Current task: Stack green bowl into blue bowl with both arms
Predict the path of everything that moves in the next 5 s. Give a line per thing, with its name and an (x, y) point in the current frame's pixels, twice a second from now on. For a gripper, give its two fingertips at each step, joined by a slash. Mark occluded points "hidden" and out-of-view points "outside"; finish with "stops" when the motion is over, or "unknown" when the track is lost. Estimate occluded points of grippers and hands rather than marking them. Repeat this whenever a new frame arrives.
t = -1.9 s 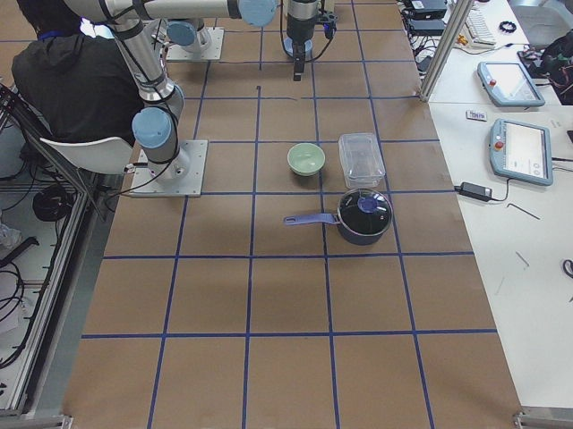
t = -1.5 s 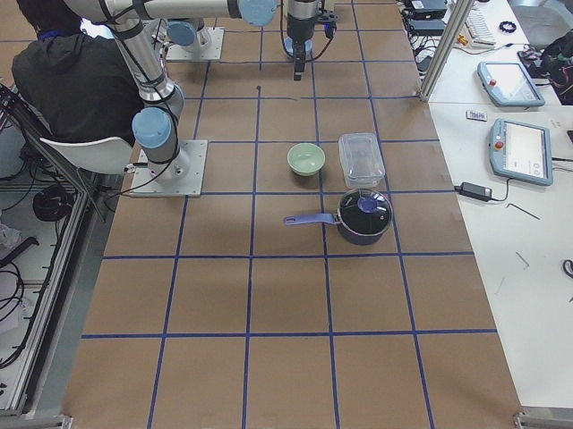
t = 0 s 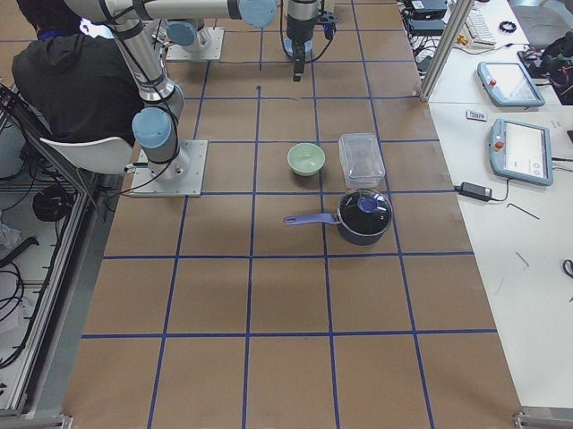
green bowl: (306, 159) (306, 159) (306, 159) (306, 159) (306, 159) (306, 159) (306, 159) (306, 159) (308, 158) (310, 156) (318, 144)
blue bowl: (298, 47) (298, 47) (298, 47) (298, 47) (301, 51) (307, 58) (313, 64) (321, 83) (323, 87) (325, 90) (326, 91)
robot's left gripper: outside outside (298, 11)/(299, 21) (293, 32)/(294, 42) (292, 43)/(292, 46) (296, 45)/(296, 45) (308, 58)/(308, 59) (316, 77)/(316, 77) (317, 85)/(318, 85) (317, 68)/(322, 75) (311, 21)/(311, 33)
robot's right gripper: (296, 63)/(297, 81) (296, 65)/(297, 82) (297, 67)/(298, 85) (312, 86)/(311, 104) (317, 124)/(317, 143) (313, 158)/(312, 178) (312, 163)/(311, 184) (312, 166)/(310, 186) (309, 173)/(309, 181) (309, 174)/(309, 176) (315, 164)/(315, 165)

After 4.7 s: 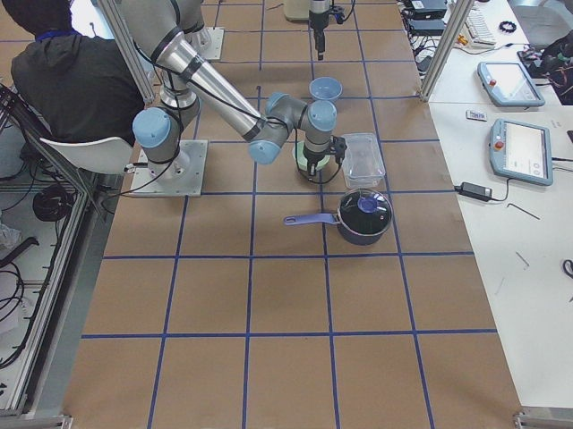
green bowl: (311, 156) (322, 137) (334, 109) (337, 89) (335, 79) (333, 79) (329, 84) (326, 88) stops
robot's left gripper: (316, 52)/(319, 62) (307, 5)/(306, 17) outside stops
robot's right gripper: (310, 172)/(310, 173) (320, 158)/(320, 159) (334, 125)/(334, 126) (337, 96)/(337, 97) (333, 90)/(333, 91) (330, 90)/(330, 91) (325, 93)/(325, 94) (329, 88)/(328, 97) (338, 80)/(336, 98) (339, 81)/(335, 99) (319, 67)/(314, 85)

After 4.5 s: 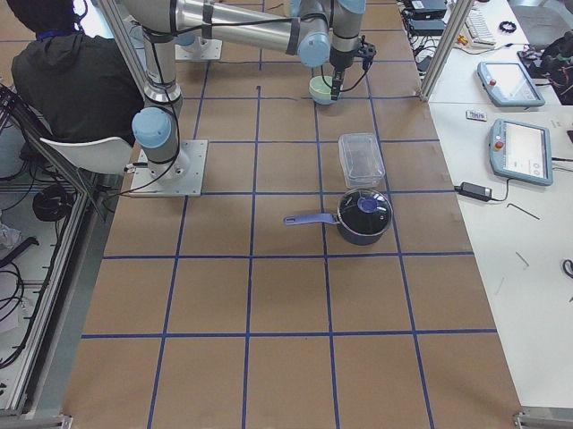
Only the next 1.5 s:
robot's right gripper: (338, 81)/(334, 99) (318, 67)/(314, 84) (307, 60)/(305, 77) (305, 57)/(304, 75)

